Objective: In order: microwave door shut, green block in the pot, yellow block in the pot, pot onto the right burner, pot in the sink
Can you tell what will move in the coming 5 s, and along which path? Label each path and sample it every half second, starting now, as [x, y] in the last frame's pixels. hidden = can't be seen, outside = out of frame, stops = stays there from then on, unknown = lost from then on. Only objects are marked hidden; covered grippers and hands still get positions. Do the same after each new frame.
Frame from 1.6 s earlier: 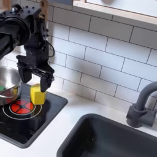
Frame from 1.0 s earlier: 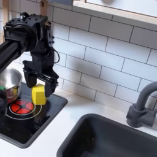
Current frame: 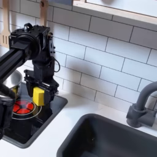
yellow block: [40, 96] [35, 88] [30, 80] [24, 72] [16, 66] hidden hidden hidden [1, 83] hidden [0, 82]
gripper: [43, 93] [43, 92] [43, 81] [31, 67] [6, 57] outside outside outside outside outside outside

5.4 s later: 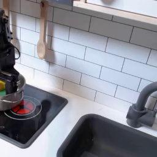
yellow block: [1, 86] [3, 91] [4, 96] [9, 100] [13, 102] [15, 103] [20, 105] [29, 111] [38, 113] [42, 113] [42, 113]
green block: [4, 93] [7, 98] [10, 104] [18, 108] [22, 110] [23, 111] [27, 114] [36, 120] [45, 125] [49, 127] [50, 127]
steel pot: [11, 91] [13, 96] [15, 100] [18, 105] [20, 107] [21, 108] [25, 110] [32, 116] [40, 119] [44, 121] [44, 121]
gripper: [4, 84] [5, 87] [14, 92] [21, 98] [26, 100] [26, 103] [28, 109] [38, 115] [47, 120] [50, 121] [47, 102]

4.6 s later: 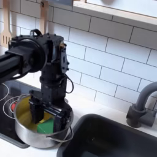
yellow block: [42, 113] [42, 113] [42, 113] [42, 113] [42, 113] [42, 113] [42, 113] [39, 112] [35, 113] [28, 103] [22, 96]
green block: [50, 127] [50, 127] [50, 127] [50, 127] [50, 127] [50, 127] [50, 127] [46, 126] [36, 127] [29, 116] [23, 108]
steel pot: [44, 121] [44, 121] [44, 121] [44, 121] [44, 121] [44, 121] [44, 121] [39, 119] [31, 120] [26, 109] [21, 101]
gripper: [50, 119] [44, 96] [38, 88] [32, 86] [20, 90] [13, 96] [13, 99] [12, 105] [10, 104] [4, 95] outside

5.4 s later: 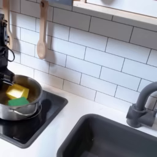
yellow block: [17, 92] [10, 89] [7, 91] [8, 92] [10, 91] [22, 88] [36, 88] [58, 96] [78, 103] [89, 109] [94, 119]
green block: [19, 103] [10, 101] [7, 102] [8, 103] [11, 104] [22, 102] [37, 103] [58, 113] [78, 120] [89, 128] [93, 137]
steel pot: [18, 97] [15, 95] [13, 97] [13, 98] [15, 97] [21, 95] [32, 95] [54, 104] [75, 111] [86, 118] [91, 127]
gripper: outside outside outside outside outside [1, 80] [15, 81] [36, 88] [55, 93] [68, 100] [74, 109]

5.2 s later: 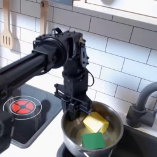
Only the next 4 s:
yellow block: [96, 123] [100, 129] [105, 136] [106, 142] [106, 145] [106, 148] [107, 153] stops
green block: [93, 141] [96, 147] [99, 152] [99, 155] hidden hidden hidden hidden hidden
steel pot: [92, 131] [95, 134] [100, 138] [100, 140] [101, 142] [103, 144] [105, 147] [107, 147] [107, 147]
gripper: [74, 112] [79, 116] [83, 123] [84, 129] [84, 131] [85, 132] [85, 133] [84, 125] [66, 110]

